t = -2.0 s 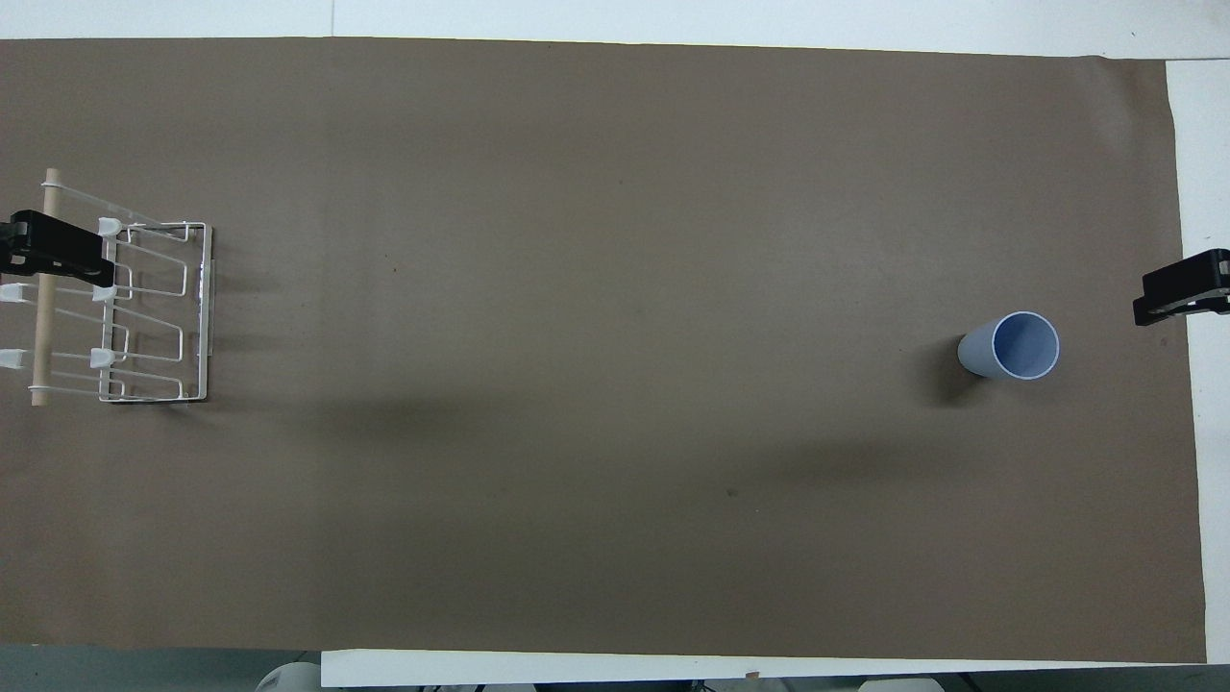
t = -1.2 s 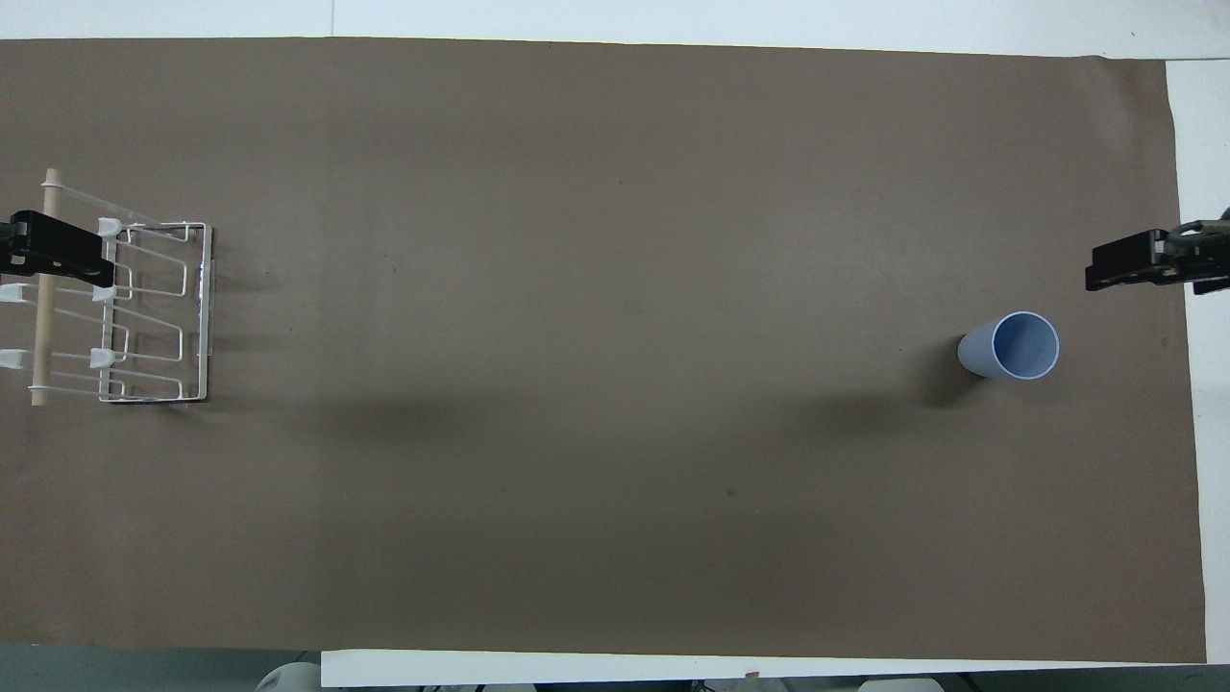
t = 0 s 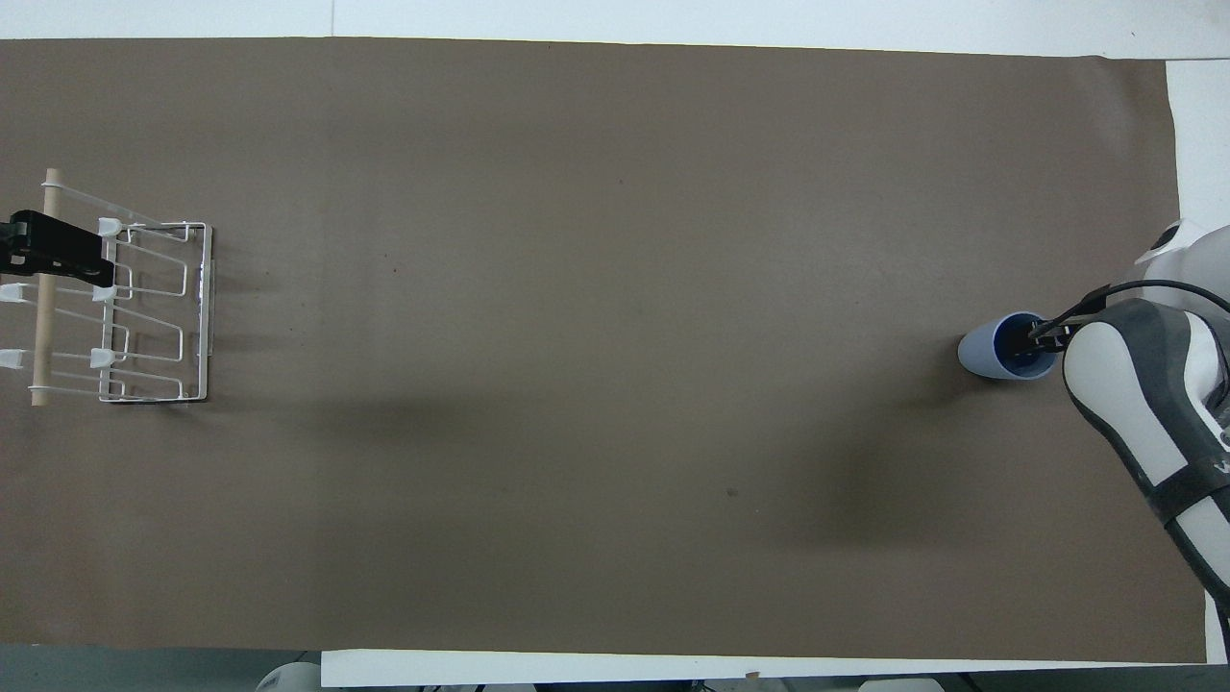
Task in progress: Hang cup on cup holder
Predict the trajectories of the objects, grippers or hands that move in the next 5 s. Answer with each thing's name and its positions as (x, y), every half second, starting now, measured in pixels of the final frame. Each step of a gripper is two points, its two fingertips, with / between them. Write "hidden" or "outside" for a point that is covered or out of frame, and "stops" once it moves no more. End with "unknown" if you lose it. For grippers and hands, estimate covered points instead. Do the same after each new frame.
blue plastic cup: (1009, 346) (1009, 346) (987, 322) (804, 282) (627, 254) (530, 252) (519, 256) (527, 248) (529, 248) (532, 246) (529, 236)
robot's left gripper: (98, 274)/outside (98, 274)/outside (90, 274)/outside (164, 239)/(86, 302) (291, 217)/(254, 310) (423, 229)/(403, 329) (459, 192)/(459, 295) (487, 185)/(492, 283) (515, 193)/(520, 287) (528, 204)/(531, 284) (521, 198)/(529, 279)
robot's right gripper: (1064, 343)/(1004, 349) (1027, 344)/(1022, 345) (1016, 324)/(1012, 325) (836, 293)/(833, 293) (633, 284)/(631, 281) (555, 286)/(553, 282) (541, 289)/(540, 286) (548, 283)/(546, 280) (548, 282)/(547, 278) (551, 279)/(549, 276) (572, 280)/(554, 233)

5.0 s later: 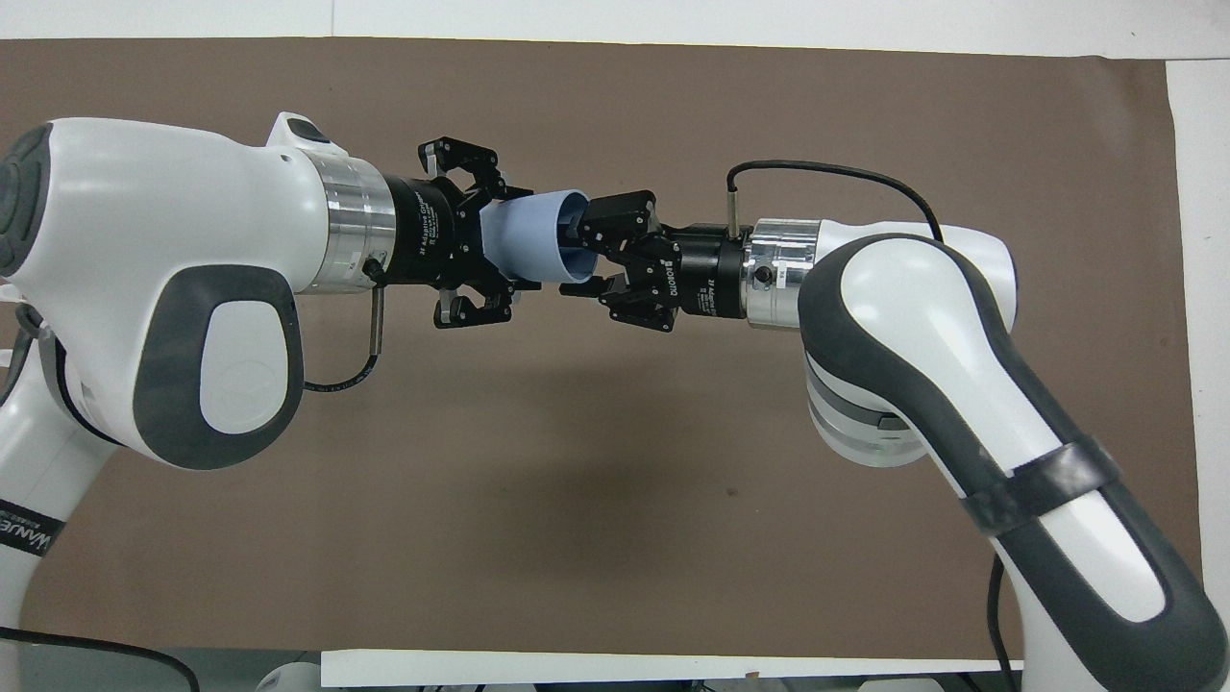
blue plastic cup: (529, 236) (390, 267) hidden hidden hidden hidden hidden hidden hidden (146, 242) (146, 242)
robot's left gripper: (521, 198)/(529, 279) (397, 227)/(395, 301) (177, 189)/(159, 259) (37, 149)/(7, 215) (62, 158)/(28, 221) (72, 158)/(40, 220) (90, 182)/(58, 241) (98, 188)/(64, 251) (51, 140)/(9, 217) (5, 123)/outside (49, 218)/outside
robot's right gripper: (572, 280)/(554, 233) (784, 231)/(748, 177) (1032, 253)/(957, 228) (1218, 310)/(1109, 288) (1201, 301)/(1094, 283) (1215, 301)/(1107, 281) stops

